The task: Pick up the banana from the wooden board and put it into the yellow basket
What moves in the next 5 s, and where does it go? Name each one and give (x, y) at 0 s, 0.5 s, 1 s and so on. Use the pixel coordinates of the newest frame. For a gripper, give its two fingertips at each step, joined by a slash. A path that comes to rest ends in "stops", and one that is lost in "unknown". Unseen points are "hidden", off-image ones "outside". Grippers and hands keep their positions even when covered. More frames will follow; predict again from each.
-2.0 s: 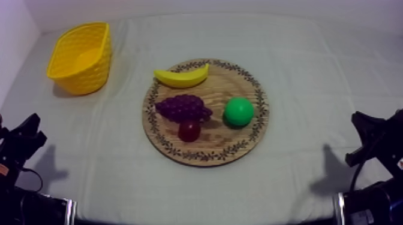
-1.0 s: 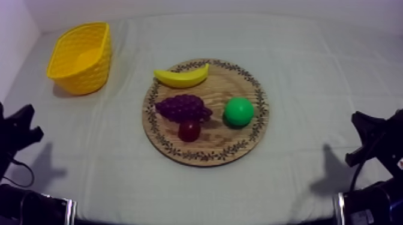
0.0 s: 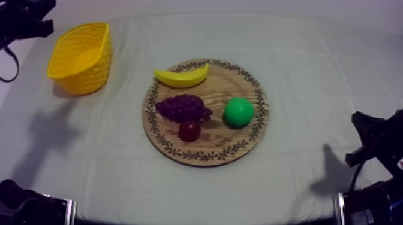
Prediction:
yellow banana: (182, 77) (182, 77) (182, 77) (182, 77) (182, 77) (182, 77) (182, 77) (182, 77) (180, 77) (157, 56) (119, 19)
robot's left gripper: (52, 1)/(52, 1) outside (134, 17)/(134, 17) (155, 49)/(155, 49) (154, 56)/(163, 68) (153, 51)/(169, 74) (163, 61)/(177, 82) (171, 69)/(184, 87) (176, 76)/(186, 88) (179, 70)/(187, 78) (134, 16)/(143, 22)

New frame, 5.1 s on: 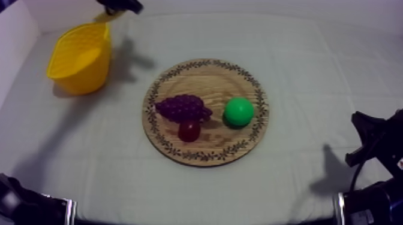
yellow banana: (112, 12) (72, 30) hidden hidden hidden hidden hidden hidden hidden hidden hidden
robot's left gripper: (118, 7)/(127, 13) (68, 23)/(78, 26) (72, 52)/(81, 54) (81, 53)/(90, 54) (81, 48)/(94, 50) (86, 43)/(90, 44) (65, 57)/(65, 57) (43, 111)/(44, 111) (43, 126)/(43, 126) (45, 118)/(45, 118) (45, 118)/(45, 118)

